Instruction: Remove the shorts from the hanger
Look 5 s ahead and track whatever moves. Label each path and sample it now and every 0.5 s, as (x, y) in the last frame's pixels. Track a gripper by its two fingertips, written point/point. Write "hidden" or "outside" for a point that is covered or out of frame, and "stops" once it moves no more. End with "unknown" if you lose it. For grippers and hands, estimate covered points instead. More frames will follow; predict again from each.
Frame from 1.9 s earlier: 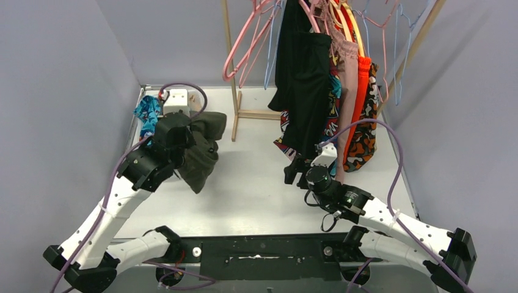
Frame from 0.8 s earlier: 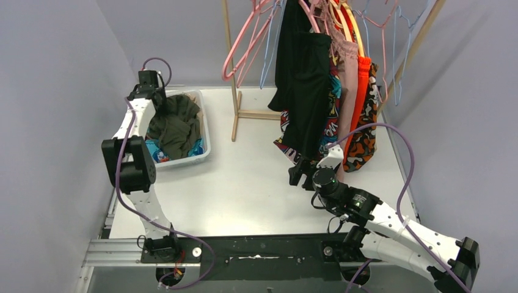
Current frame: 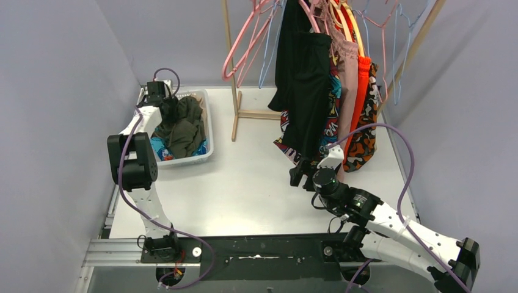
olive green shorts: (180, 126) (190, 132) (192, 133) (192, 133) (193, 132) (193, 130) (193, 130) (191, 126) stops
white plastic laundry basket: (178, 128) (189, 134) stops
robot's left gripper: (174, 120)/(176, 120) (185, 124)/(189, 124) (172, 116)/(187, 115) (183, 119)/(183, 119) (182, 125)/(188, 124) (177, 123)/(190, 120) (190, 136)/(204, 135) (196, 149)/(209, 150) (194, 153)/(209, 154) stops
robot's right gripper: (293, 170)/(313, 172) (292, 170)/(313, 172) (294, 169)/(314, 171) (291, 168)/(312, 170) (294, 157)/(315, 159) (304, 128)/(329, 129) (336, 81)/(365, 84) (336, 59)/(360, 60) (319, 63)/(335, 64) (316, 56)/(327, 57) (312, 50)/(322, 50)

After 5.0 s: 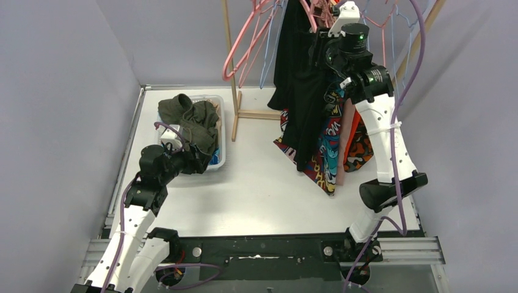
black shorts: (302, 81) (299, 80) (299, 79) (298, 77) (299, 79) (303, 111) (293, 152) (277, 158) (274, 159) (274, 163) (275, 171)
pink plastic hanger: (307, 19) (304, 17) (305, 17) (308, 13) (310, 19) (309, 62) (289, 136) (266, 156) (260, 164) (263, 166) (266, 173)
robot's left gripper: (195, 153)/(210, 155) (196, 152)/(211, 155) (197, 154)/(212, 156) (198, 154)/(212, 157) (198, 154)/(213, 157) (198, 155)/(214, 157) (193, 154)/(211, 150) (214, 154)/(226, 152) (229, 157)/(241, 156) (239, 154)/(240, 154) (236, 155)/(241, 155)
robot's right gripper: (312, 50)/(321, 50) (308, 46)/(312, 46) (310, 45)/(313, 45) (311, 39)/(314, 39) (314, 49)/(318, 49) (317, 94)/(320, 94) (302, 164)/(305, 164) (284, 184)/(286, 182) (281, 189)/(283, 187) (288, 191)/(290, 189) (293, 199)/(294, 197)

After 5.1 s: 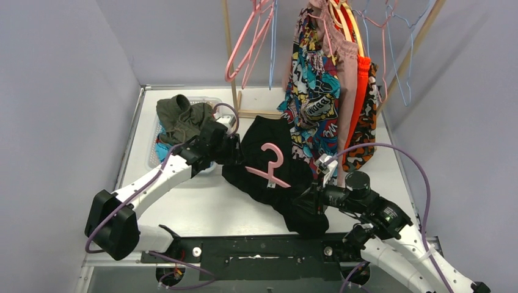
pink plastic hanger: (267, 176) (267, 176) (266, 176) (265, 174) (273, 172) (274, 175) (273, 171) (272, 162) (269, 155) (265, 155) (259, 156)
robot's left gripper: (234, 157)/(242, 158) (231, 157)/(246, 159) (235, 167)/(249, 170) (239, 166)/(239, 166) (227, 156)/(227, 156) (227, 157)/(227, 157) (224, 151)/(224, 151) (226, 157)/(226, 157) (226, 161)/(234, 161) (249, 160)/(258, 158) (266, 159)/(272, 154)
robot's right gripper: (294, 199)/(296, 197) (293, 198)/(294, 197) (292, 197)/(294, 196) (292, 197)/(293, 195) (300, 197)/(301, 195) (300, 201)/(302, 199) (301, 196)/(302, 194) (300, 186)/(302, 184) (291, 175)/(293, 173) (285, 176)/(287, 175) (281, 177)/(283, 176)

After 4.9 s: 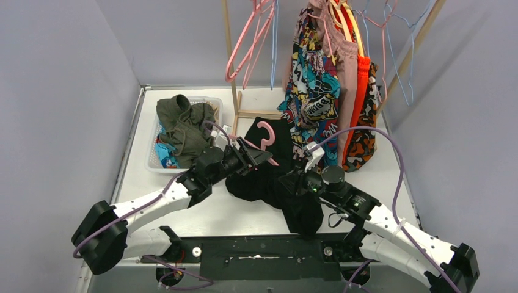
pink plastic hanger: (260, 156) (254, 156) (236, 156) (217, 156) (197, 155) (190, 158) (205, 163) (217, 163) (244, 151) (273, 142) (293, 116)
robot's left gripper: (264, 159)/(270, 154) (269, 155)/(273, 153) (257, 153)/(259, 152) (239, 150)/(241, 149) (217, 146)/(218, 145) (207, 147)/(209, 145) (222, 153)/(223, 151) (229, 155)/(230, 153) (236, 158)/(242, 151) (234, 153)/(244, 147) (229, 156)/(242, 150)
robot's right gripper: (280, 177)/(282, 176) (281, 180)/(283, 178) (285, 182)/(287, 180) (292, 182)/(294, 181) (276, 174)/(278, 173) (272, 194)/(281, 191) (265, 187)/(273, 177) (261, 190)/(262, 189) (277, 181)/(278, 181) (298, 175)/(299, 175) (309, 150)/(310, 150)

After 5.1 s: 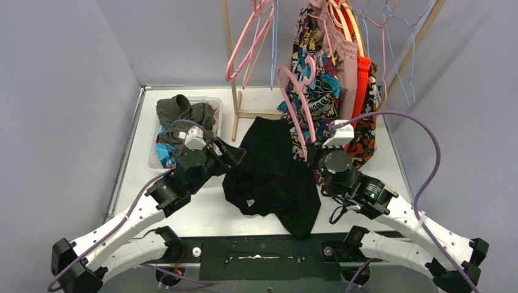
pink plastic hanger: (297, 108) (296, 76) (294, 55) (289, 37) (288, 27) (289, 26) (291, 31) stops
robot's left gripper: (230, 156)/(243, 150) (231, 157)/(244, 151) (229, 156)/(242, 150) (230, 156)/(243, 150) (232, 157)/(244, 151) (233, 158)/(246, 152) (239, 162)/(252, 157) (240, 167)/(255, 165) (236, 168)/(251, 166) (238, 167)/(253, 167) (247, 169)/(264, 173)
robot's right gripper: (310, 143)/(311, 143) (310, 107)/(311, 107) (308, 97)/(309, 97) (303, 80)/(304, 79) (303, 63)/(304, 63) (296, 73)/(310, 72) (303, 97)/(325, 97) (297, 153)/(313, 150) (269, 193)/(286, 184) (289, 181)/(291, 180) (294, 187)/(296, 188)

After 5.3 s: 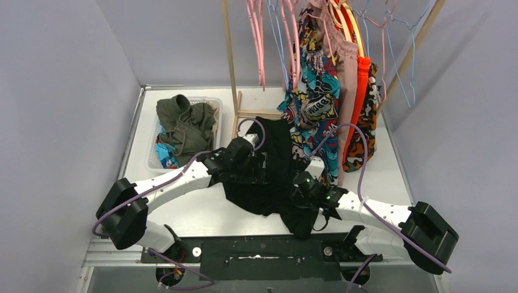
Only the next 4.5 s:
robot's left gripper: (250, 179)/(268, 180) (259, 182)/(277, 174) (242, 172)/(262, 165) (247, 191)/(264, 181) (259, 195)/(274, 183) (260, 192)/(262, 191) (251, 181)/(263, 179) (258, 178)/(276, 177) (259, 180)/(262, 181) (253, 166)/(253, 166)

